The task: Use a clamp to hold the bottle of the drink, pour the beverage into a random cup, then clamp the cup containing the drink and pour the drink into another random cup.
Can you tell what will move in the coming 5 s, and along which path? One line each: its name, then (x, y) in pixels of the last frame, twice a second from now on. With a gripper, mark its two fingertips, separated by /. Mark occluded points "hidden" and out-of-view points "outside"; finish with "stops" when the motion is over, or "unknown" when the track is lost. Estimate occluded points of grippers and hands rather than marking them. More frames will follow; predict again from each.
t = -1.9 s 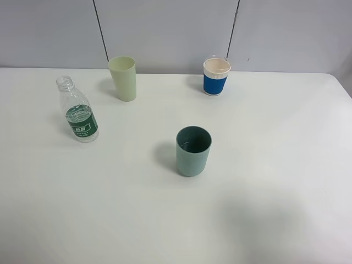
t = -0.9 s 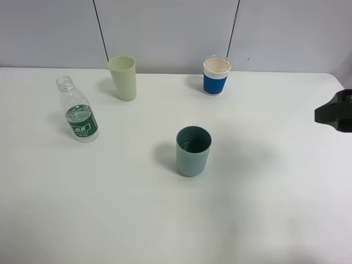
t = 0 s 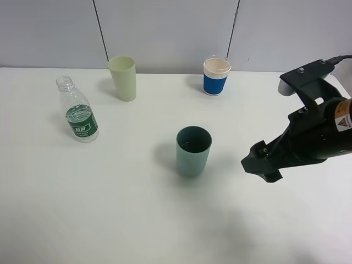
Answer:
black gripper: (244, 167)/(241, 161) (232, 178)/(230, 173) (227, 187)/(228, 182) (216, 191)/(234, 179) (205, 180)/(237, 154) (196, 175)/(226, 143) (187, 172)/(216, 139) (181, 171)/(210, 139) (180, 172)/(208, 139) (176, 171)/(205, 139) (174, 172)/(202, 140)

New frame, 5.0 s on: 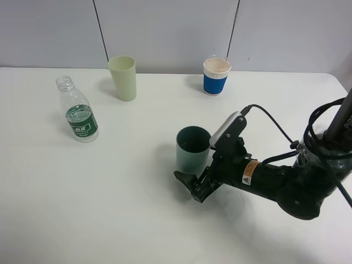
teal cup: (193, 151) (193, 151) (191, 151) (192, 150) (196, 139) (233, 116) (270, 94) (284, 70) (292, 52) (277, 44) (258, 40)
black gripper: (174, 173)/(202, 140) (170, 168)/(198, 137) (173, 164)/(198, 140) (173, 163)/(199, 140) (175, 151)/(202, 129) (210, 126)/(239, 108) (245, 101)/(275, 86) (260, 78)/(286, 65) (266, 61)/(291, 50) (251, 55)/(276, 44) (234, 55)/(259, 40)

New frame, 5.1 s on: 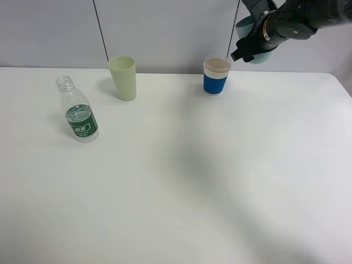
teal cup: (255, 40) (252, 40) (250, 39) (249, 39) (245, 39) (243, 39) (245, 38) (250, 40) (249, 40) stops
black gripper: (231, 56)/(256, 40) (229, 57)/(253, 39) (227, 58)/(252, 38) (228, 58)/(251, 38) (225, 60)/(248, 38) (225, 62)/(246, 37) (230, 64)/(248, 36) (236, 65)/(251, 37) (236, 66)/(250, 36) (238, 67)/(249, 35) (241, 67)/(249, 34)

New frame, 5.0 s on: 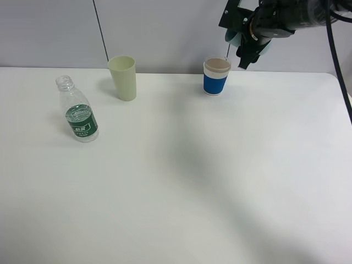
teal cup: (248, 37) (249, 37) (250, 37) (250, 37) (250, 36) (249, 35) (249, 33) (249, 32) (249, 31) stops
black gripper: (241, 67)/(249, 34) (244, 68)/(249, 34) (245, 68)/(250, 34) (245, 68)/(250, 33) (246, 67)/(249, 32) (247, 67)/(249, 31) (248, 66)/(248, 30) (250, 65)/(248, 28) (252, 65)/(247, 27) (255, 63)/(247, 26) (257, 62)/(247, 26)

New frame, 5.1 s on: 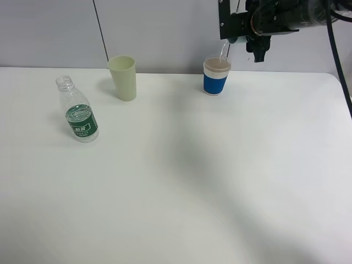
teal cup: (250, 29) (251, 28) (251, 24) (248, 24) (240, 20) (215, 9) (171, 16) (138, 33) (150, 78) (167, 98) (171, 115)
black gripper: (258, 62)/(246, 25) (262, 59)/(245, 24) (267, 55)/(243, 21) (251, 54)/(246, 21) (216, 39)/(242, 19) (185, 21)/(215, 8) (147, 28)/(174, 13) (119, 46)/(144, 27) (132, 95)/(156, 71) (146, 112)/(172, 90) (151, 127)/(176, 106)

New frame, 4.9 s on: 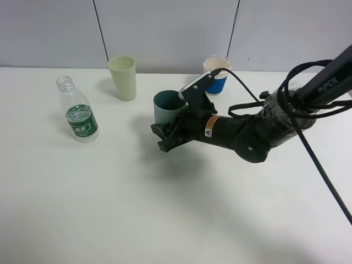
teal cup: (171, 114) (172, 120) (172, 123) (174, 122) stops
black gripper: (151, 126)/(175, 106) (153, 131)/(176, 111) (154, 136)/(179, 113) (160, 126)/(181, 106) (170, 94)/(183, 85) (214, 81)/(217, 76) (268, 56)/(269, 50) (335, 35)/(337, 23) outside outside outside

